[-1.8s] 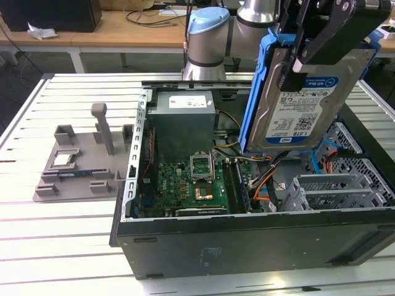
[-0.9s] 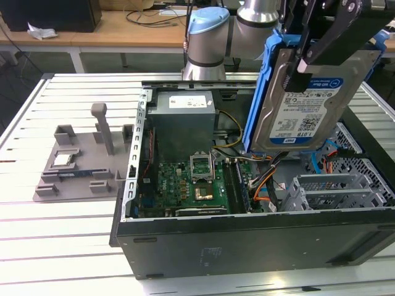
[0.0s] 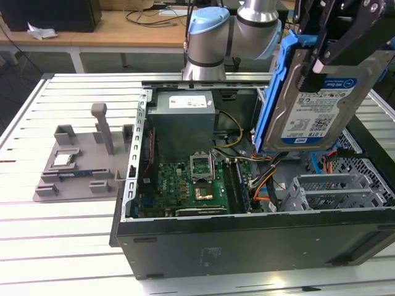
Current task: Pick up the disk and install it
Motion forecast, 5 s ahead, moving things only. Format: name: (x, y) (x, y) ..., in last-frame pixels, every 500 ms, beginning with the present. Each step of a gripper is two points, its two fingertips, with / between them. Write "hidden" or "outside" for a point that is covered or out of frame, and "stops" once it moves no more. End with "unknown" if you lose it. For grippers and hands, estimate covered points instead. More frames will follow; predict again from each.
hard disk in blue caddy: (322, 97) (329, 98) (336, 98) (343, 99) (349, 100) (355, 101) (359, 105) (361, 110) (363, 112) (365, 114) (367, 116)
black two-finger gripper: (309, 91)/(306, 84) (318, 92)/(315, 85) (325, 93)/(322, 86) (332, 93)/(329, 86) (340, 94)/(336, 87) (347, 96)/(343, 88) (350, 101)/(347, 93) (353, 105)/(349, 98) (355, 108)/(351, 100) (357, 110)/(354, 103) (360, 112)/(356, 105)

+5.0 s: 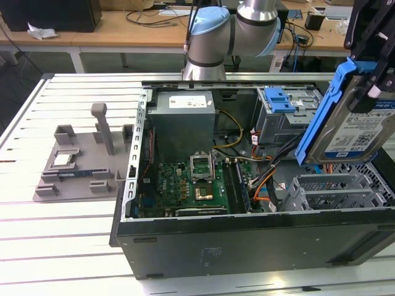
hard disk in blue caddy: (367, 116) (365, 124) (364, 132) (363, 136) (362, 137) (360, 140) (357, 146) (352, 152) (347, 160) (344, 165) (341, 169)
black two-finger gripper: (360, 112)/(356, 105) (361, 121)/(357, 113) (361, 129)/(358, 122) (362, 133)/(358, 126) (361, 134)/(358, 127) (360, 138)/(357, 130) (358, 144)/(354, 136) (354, 151)/(350, 144) (348, 158)/(345, 151) (344, 164)/(341, 157) (341, 169)/(338, 161)

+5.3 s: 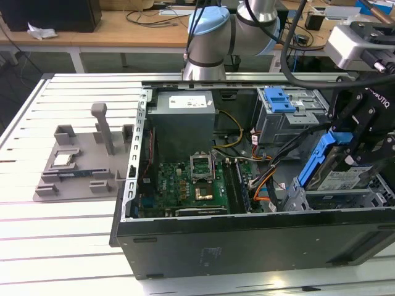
hard disk in blue caddy: (340, 171) (335, 179) (329, 188) (323, 198) stops
black two-finger gripper: (339, 171)/(336, 163) (340, 172)/(335, 162) (339, 170)/(333, 160) (338, 168)/(330, 157) (335, 164)/(330, 159) (335, 164)/(330, 159) (343, 164)/(338, 158) (356, 163)/(350, 157) (360, 161)/(353, 156) (363, 160)/(355, 155) (366, 159)/(357, 155)

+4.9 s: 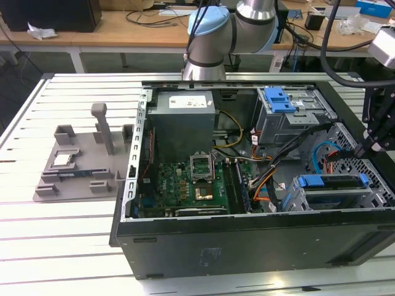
black two-finger gripper: (366, 158)/(357, 155) (367, 159)/(357, 155) (368, 160)/(357, 155) (368, 160)/(356, 153) (369, 161)/(354, 151) (368, 161)/(352, 149) (363, 160)/(350, 149) (359, 158)/(348, 148) (354, 157)/(346, 148) stops

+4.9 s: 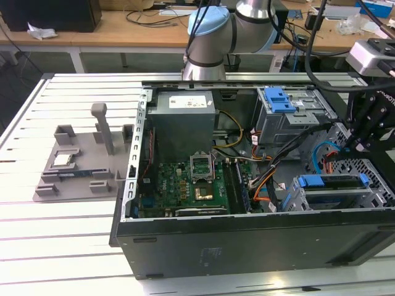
black SATA power connector: (346, 155) (347, 158) (347, 161) (347, 164) (348, 168) (348, 171) stops
black two-finger gripper: (351, 156)/(346, 150) (352, 162)/(345, 154) (353, 167)/(345, 157) (353, 170)/(346, 160) (354, 172)/(346, 164) (354, 175)/(347, 167) (354, 177)/(347, 170) stops

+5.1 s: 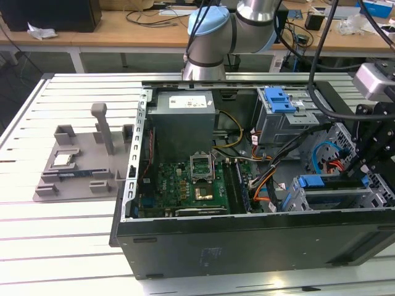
black two-finger gripper: (355, 177)/(348, 170) (356, 176)/(349, 169) (356, 177)/(348, 170) (354, 179)/(347, 172) (354, 179)/(347, 172) (354, 179)/(347, 173) (360, 172)/(352, 166) (364, 168)/(356, 161) (365, 169)/(356, 160) (367, 169)/(356, 158) (369, 169)/(356, 156)

